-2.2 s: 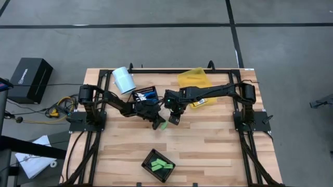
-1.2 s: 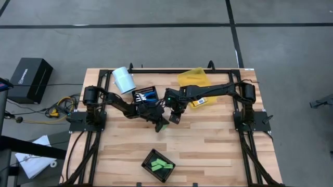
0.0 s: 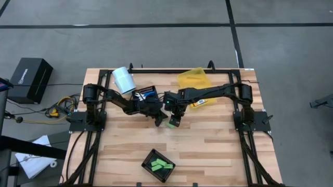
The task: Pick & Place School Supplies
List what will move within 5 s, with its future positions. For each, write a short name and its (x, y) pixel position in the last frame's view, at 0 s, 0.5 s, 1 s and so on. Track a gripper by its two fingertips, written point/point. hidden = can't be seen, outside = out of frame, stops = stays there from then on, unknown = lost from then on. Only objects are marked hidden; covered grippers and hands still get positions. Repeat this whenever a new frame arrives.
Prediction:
robot's left gripper: (165, 120)/(165, 120) (157, 120)/(157, 120) (145, 117)/(145, 117) (145, 116)/(145, 116) (145, 116)/(145, 116) (145, 116)/(145, 116) (145, 116)/(145, 116) (149, 117)/(149, 117) (156, 123)/(156, 123) (161, 123)/(161, 123) (160, 118)/(160, 119)
robot's right gripper: (174, 123)/(174, 121) (169, 121)/(169, 121) (170, 126)/(170, 126) (170, 123)/(170, 123) (174, 118)/(174, 118) (172, 114)/(172, 114) (172, 122)/(172, 122) (165, 116)/(165, 116) (174, 122)/(174, 122) (169, 134)/(172, 135) (169, 127)/(173, 129)

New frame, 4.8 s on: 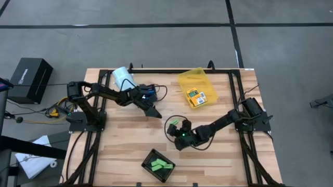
green eraser: (174, 123) (174, 123) (174, 123) (174, 123) hidden hidden hidden hidden hidden (162, 128) hidden
robot's left gripper: (162, 117)/(162, 118) (159, 121)/(159, 122) (169, 118)/(169, 118) (168, 117)/(168, 117) (166, 115)/(166, 115) stops
robot's right gripper: (168, 129)/(172, 131) (167, 125)/(171, 127) (172, 130)/(177, 132) (176, 125)/(181, 127) (172, 118)/(176, 121) (171, 111)/(175, 114) (169, 116)/(173, 118) (161, 119)/(165, 120) (158, 126)/(161, 126) (153, 122)/(156, 122) (159, 131)/(162, 130)

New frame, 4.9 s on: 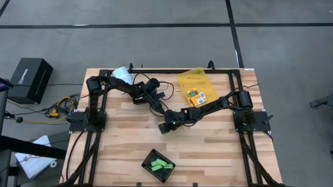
green eraser: hidden hidden hidden (161, 130) (148, 138) (148, 138) (148, 138) (149, 138) (149, 138) hidden hidden
black basket with blue pliers: (144, 94) (144, 94) (144, 94) (144, 94) (143, 91) (140, 89) stops
robot's left gripper: (166, 115)/(166, 115) (166, 114)/(167, 114) (167, 113)/(167, 114) (167, 112)/(168, 112) (160, 108)/(161, 108) (162, 100)/(162, 100) (162, 102)/(162, 103) (152, 131)/(152, 134) (146, 133)/(147, 136) (145, 135)/(147, 140) (148, 137)/(149, 142)
robot's right gripper: (162, 130)/(165, 129) (154, 128)/(157, 127) (155, 128)/(158, 127) (160, 128)/(164, 127) (131, 133)/(133, 132) (127, 116)/(128, 114) (131, 120)/(132, 118) (157, 115)/(158, 110) stops

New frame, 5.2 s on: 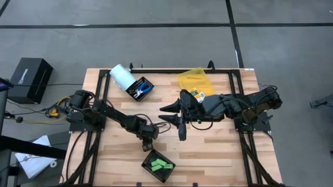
green eraser: hidden hidden hidden hidden hidden (143, 141) (143, 141) (143, 141) (144, 140) (145, 137) (152, 148)
robot's left gripper: (149, 134)/(150, 139) (150, 132)/(151, 138) (150, 136)/(151, 137) (152, 131)/(152, 132) (154, 127)/(155, 127) (146, 137)/(146, 138) (141, 136)/(139, 144) (142, 138)/(139, 145) (143, 139)/(143, 141) (143, 136)/(143, 138) (152, 146)/(152, 148)
robot's right gripper: (159, 116)/(160, 110) (159, 116)/(160, 110) (160, 116)/(161, 110) (159, 112)/(160, 106) (158, 110)/(160, 105) (158, 108)/(159, 102) (158, 110)/(159, 104) (157, 107)/(159, 101) (157, 106)/(159, 100) (157, 104)/(159, 98) (157, 103)/(158, 97)

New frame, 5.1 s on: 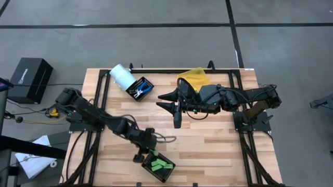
green eraser: (154, 152) (163, 162) stops
robot's left gripper: (154, 150)/(154, 152) (161, 160)/(161, 161) (161, 161)/(160, 167) (167, 137)/(165, 145) (121, 104)/(112, 110) (79, 86)/(70, 96) (85, 87)/(80, 95) (108, 97)/(104, 105) (129, 106)/(128, 112) (133, 115)/(131, 121) (133, 120)/(131, 126)
robot's right gripper: (157, 103)/(158, 97) (157, 104)/(159, 99) (158, 106)/(159, 101) (163, 103)/(164, 98) (194, 100)/(195, 94) (223, 94)/(223, 88) (220, 107)/(218, 103) (212, 103)/(213, 100) (209, 114)/(209, 110) (209, 123)/(209, 119) (218, 144)/(216, 142)

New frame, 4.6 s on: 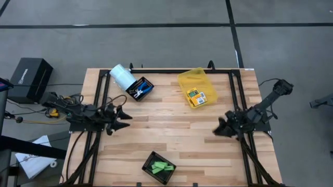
robot's right gripper: (213, 132)/(211, 129) (218, 144)/(216, 142) (224, 150)/(221, 147) (222, 149)/(218, 146) (221, 149)/(218, 145) (225, 146)/(221, 142) (213, 127)/(212, 123) (212, 124)/(210, 119) stops

